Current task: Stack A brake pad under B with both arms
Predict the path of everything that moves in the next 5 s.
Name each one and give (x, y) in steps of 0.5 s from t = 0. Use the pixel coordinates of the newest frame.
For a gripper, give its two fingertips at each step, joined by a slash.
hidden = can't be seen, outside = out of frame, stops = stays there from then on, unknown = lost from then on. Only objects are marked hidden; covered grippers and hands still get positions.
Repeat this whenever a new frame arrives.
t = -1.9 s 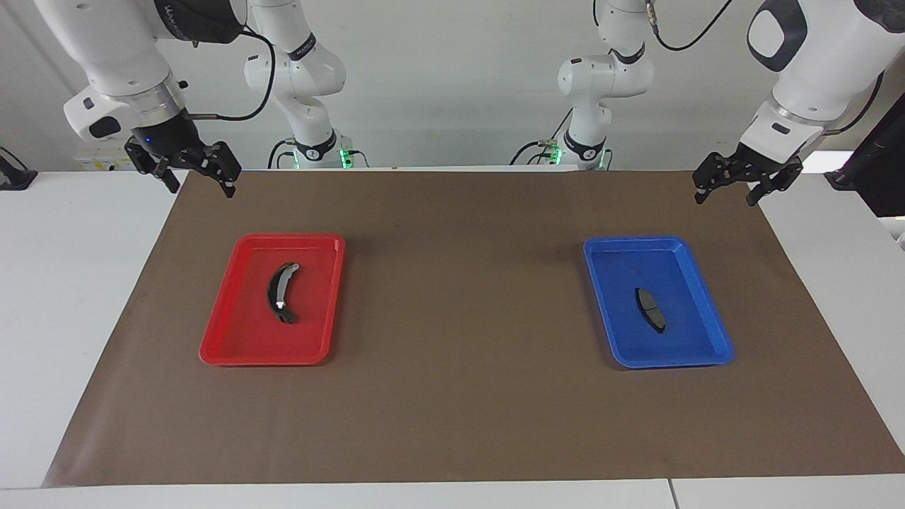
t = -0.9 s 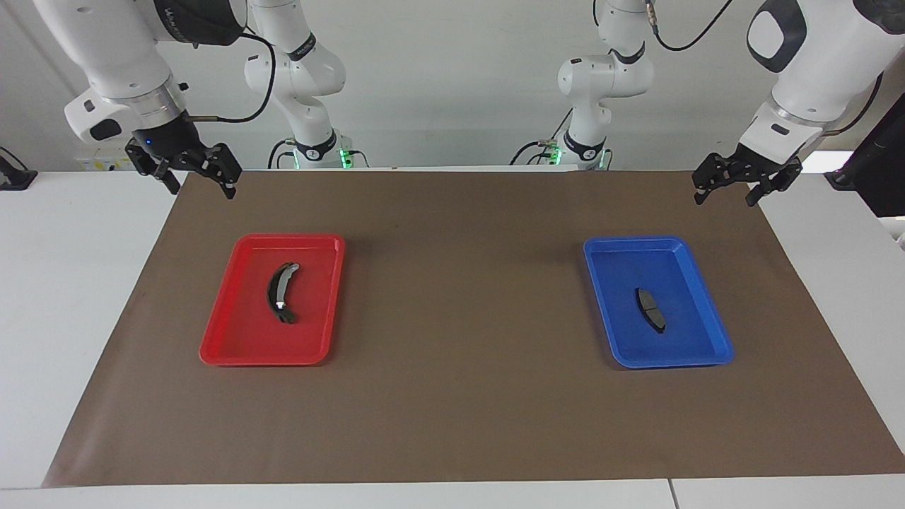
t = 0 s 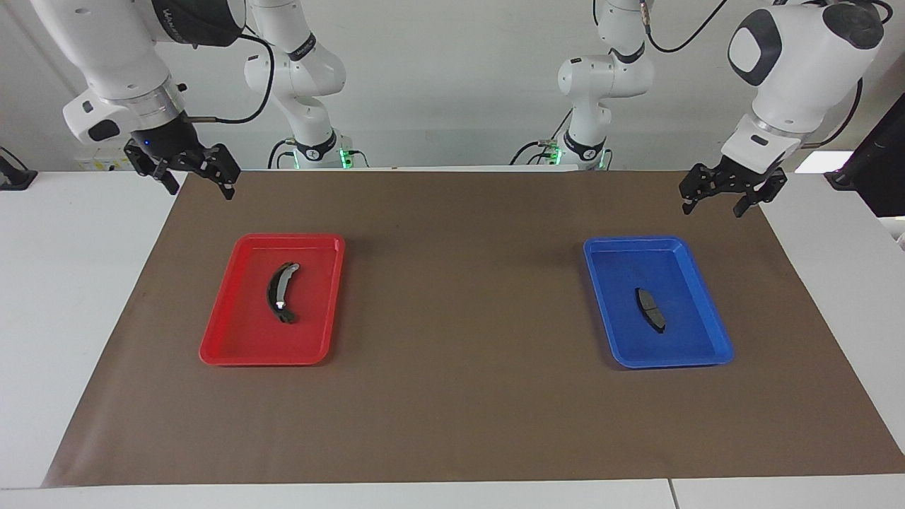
small dark brake pad: (651, 310) (651, 310) (651, 310) (651, 310) (651, 310) (651, 304) (632, 302) (570, 303) (509, 302) (488, 301) (486, 300)
robot's left gripper: (690, 211)/(738, 213) (661, 246)/(705, 247) (638, 285)/(676, 284) (637, 302)/(674, 300) (636, 309)/(670, 307) (642, 306)/(658, 305) (641, 298)/(657, 298) (559, 297)/(575, 299) (497, 299)/(512, 301) (474, 296)/(494, 297) (501, 285)/(540, 284)
robot's right gripper: (176, 190)/(227, 195) (176, 190)/(227, 195) (176, 190)/(227, 195) (176, 190)/(227, 195) (176, 190)/(227, 195) (176, 190)/(227, 195) (175, 190)/(226, 195) (178, 199)/(229, 204) (215, 247)/(258, 249) (241, 289)/(281, 287) (252, 298)/(290, 293)

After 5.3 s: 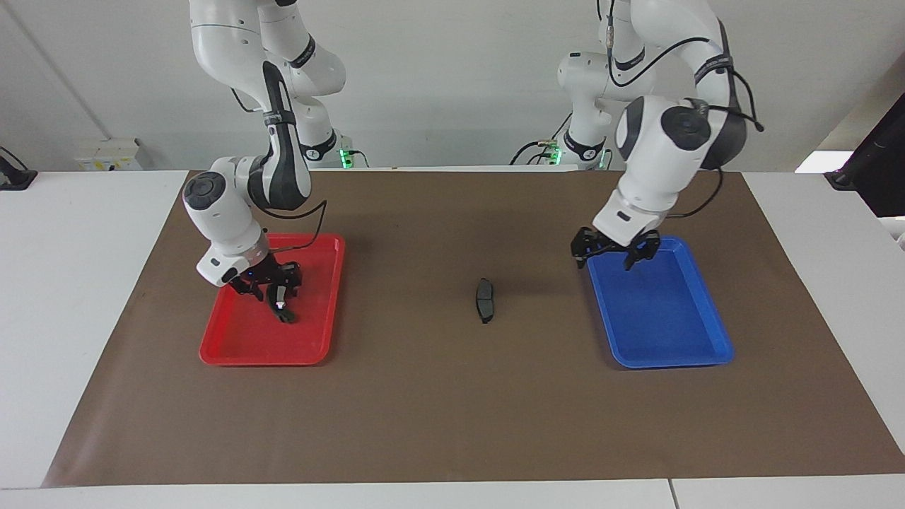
curved black and silver brake shoe: (283, 291) (281, 289) (345, 286) (421, 284) (461, 286) (473, 286) (477, 288) (477, 289) (477, 291) stops
robot's left gripper: (579, 267)/(622, 269) (690, 219)/(737, 225) (696, 185)/(743, 192) (697, 183)/(744, 186) (698, 194)/(744, 193) stops
robot's right gripper: (261, 299)/(293, 294) (270, 298)/(287, 296) (323, 291)/(341, 291) (415, 287)/(432, 288) (448, 288)/(465, 288) (458, 289)/(476, 288) (461, 294)/(479, 293) (461, 295)/(478, 293) (462, 298)/(479, 296) (464, 300)/(481, 299) (469, 300)/(486, 298)

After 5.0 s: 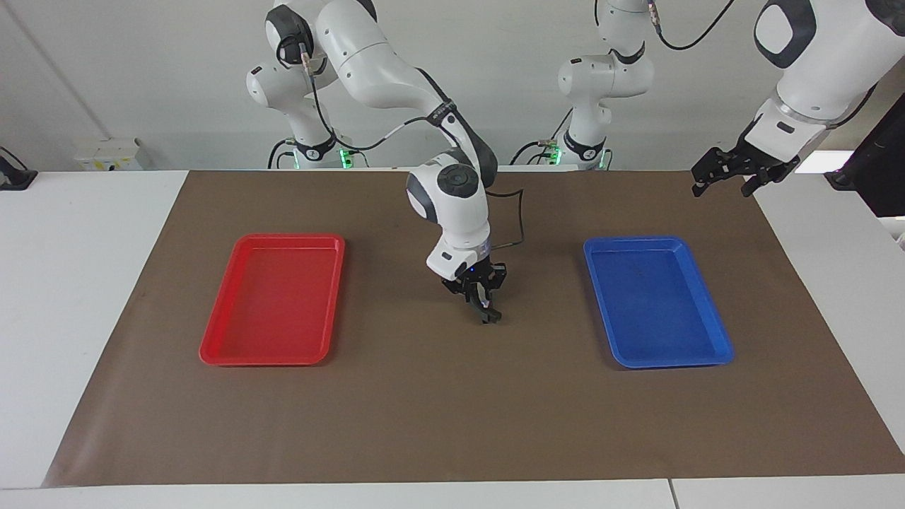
robot's right gripper: (469, 300)/(486, 298) (468, 305)/(485, 303) (462, 302)/(495, 298) (423, 301)/(464, 300) (309, 291)/(351, 301) (233, 251)/(277, 263) (171, 190)/(217, 198) (191, 188)/(240, 194) stops

